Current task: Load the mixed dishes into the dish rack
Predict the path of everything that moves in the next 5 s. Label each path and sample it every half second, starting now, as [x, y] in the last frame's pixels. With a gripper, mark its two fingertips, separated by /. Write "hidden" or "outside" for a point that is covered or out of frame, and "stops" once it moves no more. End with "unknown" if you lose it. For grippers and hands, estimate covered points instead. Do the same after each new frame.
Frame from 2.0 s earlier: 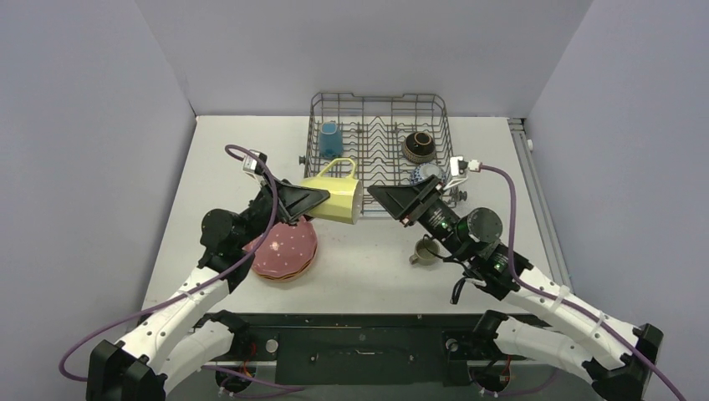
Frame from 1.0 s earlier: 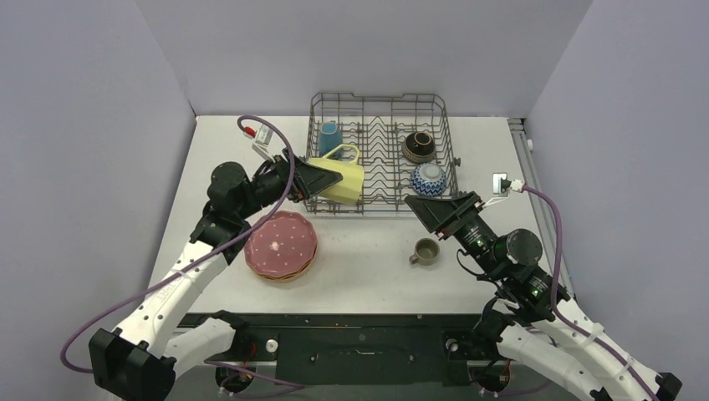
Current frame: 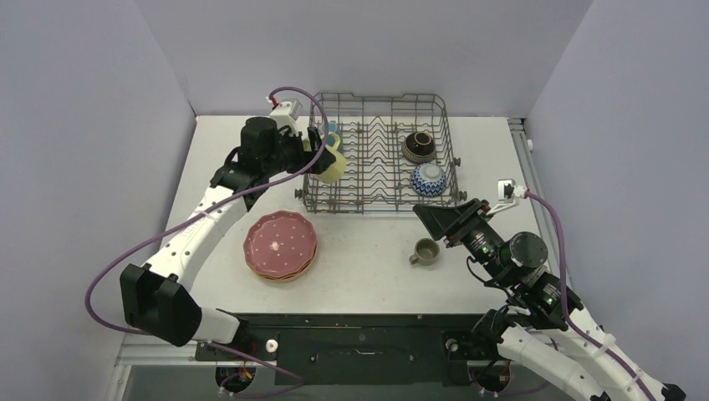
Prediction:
yellow mug: [327, 162] [331, 165] [334, 174] stops
left gripper: [336, 158]/[321, 166] [341, 162]/[323, 167] [347, 173]/[329, 173] [345, 179]/[326, 177] [345, 179]/[326, 177] [345, 179]/[325, 176] [345, 177]/[325, 175] [346, 175]/[325, 173] [347, 173]/[325, 172] [343, 167]/[322, 167] [340, 161]/[320, 161]
right gripper: [413, 206]/[417, 213] [417, 208]/[420, 215] [419, 211]/[423, 218] [419, 213]/[423, 219] [418, 213]/[421, 219] [416, 213]/[419, 219] [415, 213]/[419, 219] [415, 213]/[419, 219] [414, 213]/[419, 219] [419, 215]/[423, 223] [423, 217]/[429, 226]

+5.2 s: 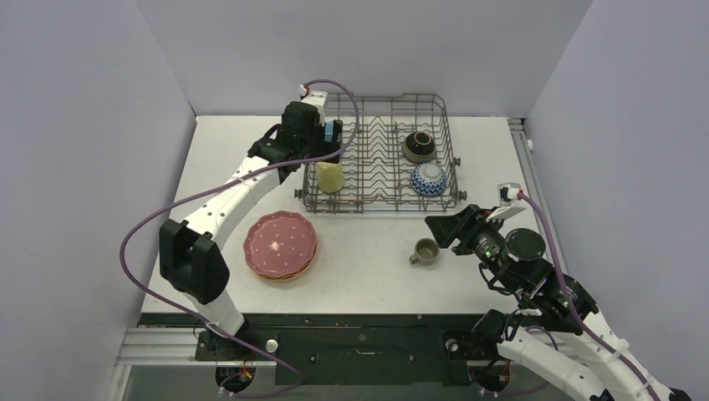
stack of plates with pink dotted top plate: [281, 246] [281, 246] [281, 246] [281, 246] [281, 246] [281, 246] [281, 246] [281, 246] [281, 246] [293, 247] [305, 248]
left gripper: [338, 158]/[319, 158] [322, 182]/[303, 183] [306, 206]/[286, 207] [291, 218]/[272, 221] [277, 222]/[259, 228] [262, 226]/[246, 235] [259, 231]/[243, 240] [263, 229]/[246, 240] [270, 229]/[252, 239] [284, 232]/[265, 241] [299, 236]/[278, 242]
right gripper: [425, 218]/[431, 228] [422, 220]/[430, 233] [419, 222]/[428, 237] [400, 225]/[410, 240] [370, 228]/[378, 242] [340, 232]/[347, 243] [328, 237]/[335, 248] [327, 239]/[333, 250] [325, 241]/[332, 252] [332, 247]/[340, 258] [340, 253]/[347, 263]

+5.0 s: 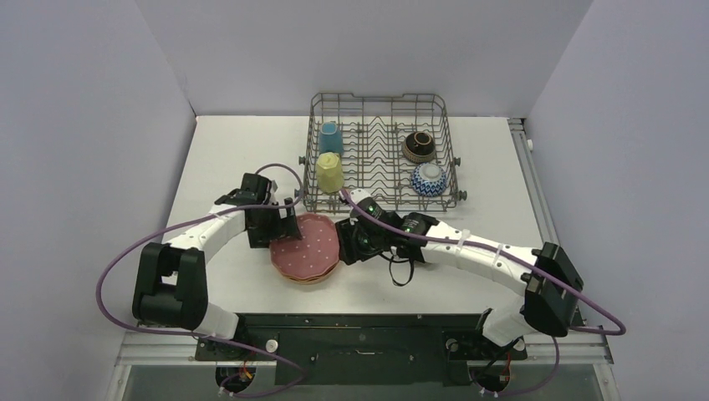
stack of plates with pink dotted top plate: [306, 248] [328, 250] [345, 253] [356, 254] stops
small grey cup: [425, 251] [425, 251] [425, 251] [425, 251] [425, 251] [426, 251] [427, 251] [428, 244] [422, 236] [411, 227] [397, 219]
left gripper: [300, 236]/[279, 243] [321, 244]/[301, 248] [339, 254]/[318, 256] [349, 262]/[329, 262] [344, 254]/[326, 255] [342, 253]/[324, 255] [341, 253]/[323, 255] [344, 248]/[326, 252] [344, 235]/[328, 241] [343, 220]/[327, 227] [341, 209]/[327, 218]
right gripper: [340, 254]/[348, 264] [374, 238]/[381, 247] [406, 240]/[417, 246] [413, 246]/[425, 250] [413, 249]/[425, 254] [415, 249]/[427, 253] [417, 248]/[428, 252] [418, 242]/[428, 247] [412, 234]/[422, 242] [404, 227]/[415, 231] [390, 225]/[403, 223]

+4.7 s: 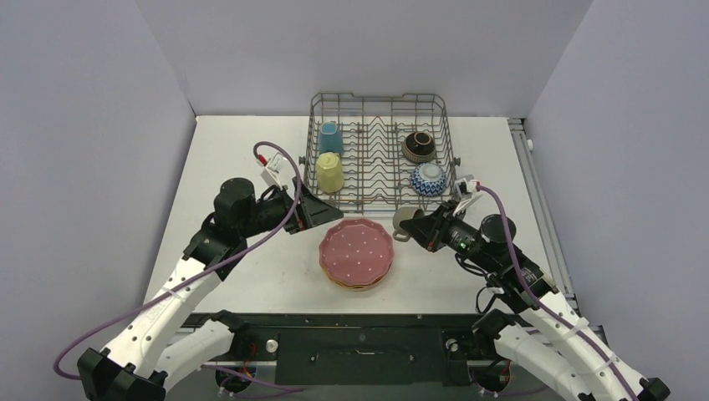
small grey cup: [408, 220] [388, 220] [368, 221] [352, 221] [342, 215] [333, 211] [334, 210] [334, 208] stops
left gripper: [343, 214]/[328, 222] [338, 208]/[328, 218] [336, 209]/[330, 219] [336, 210]/[331, 220] [332, 210]/[326, 222] [330, 209]/[322, 222] [331, 207]/[323, 220] [332, 205]/[323, 217] [333, 203]/[323, 215] stops
right gripper: [400, 224]/[412, 223] [382, 228]/[396, 224] [365, 233]/[378, 225] [349, 233]/[363, 224] [339, 229]/[352, 220] [330, 226]/[344, 217] [333, 226]/[347, 218] [336, 226]/[350, 219] [339, 226]/[353, 220] [342, 226]/[355, 221] [345, 225]/[358, 222]

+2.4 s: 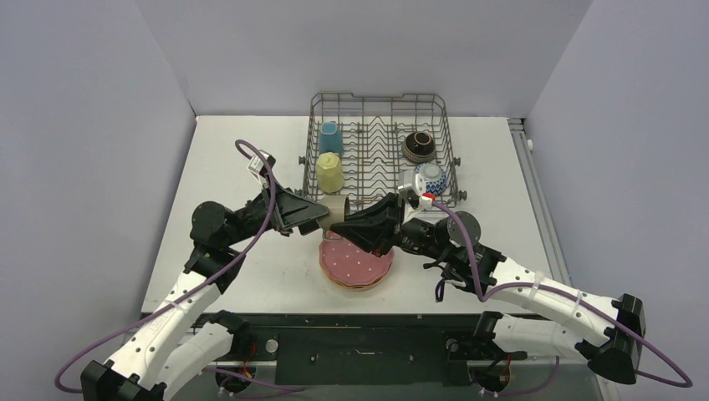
small grey cup: [333, 212] [334, 210] [334, 208] [334, 206] [334, 205] [335, 203] [335, 201] [335, 199] stops
left gripper: [330, 209]/[322, 223] [331, 207]/[323, 220] [332, 206]/[323, 218] [332, 204]/[323, 215] [333, 202]/[324, 213] [334, 200]/[324, 211] [335, 198]/[324, 208] [335, 196]/[325, 206] [336, 194]/[325, 203] stops
right gripper: [329, 226]/[343, 217] [332, 226]/[346, 218] [335, 226]/[349, 219] [338, 226]/[352, 220] [341, 226]/[355, 221] [344, 225]/[358, 221] [348, 225]/[361, 222] [351, 225]/[364, 223] [354, 225]/[367, 224] [357, 225]/[369, 225] [360, 225]/[372, 226]

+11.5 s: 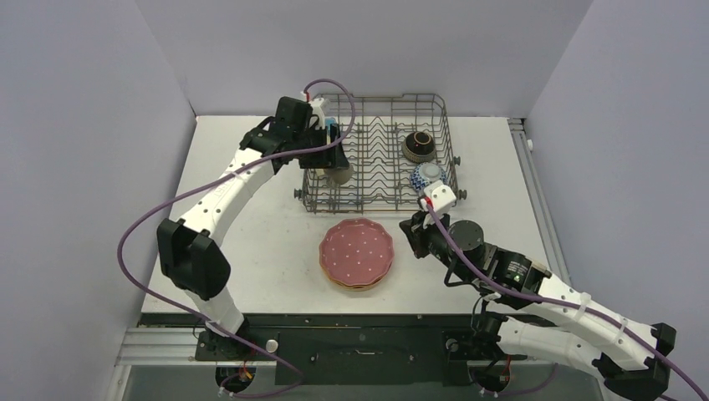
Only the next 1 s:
left gripper: [348, 165]/[330, 167] [358, 162]/[340, 162] [362, 172]/[342, 168]

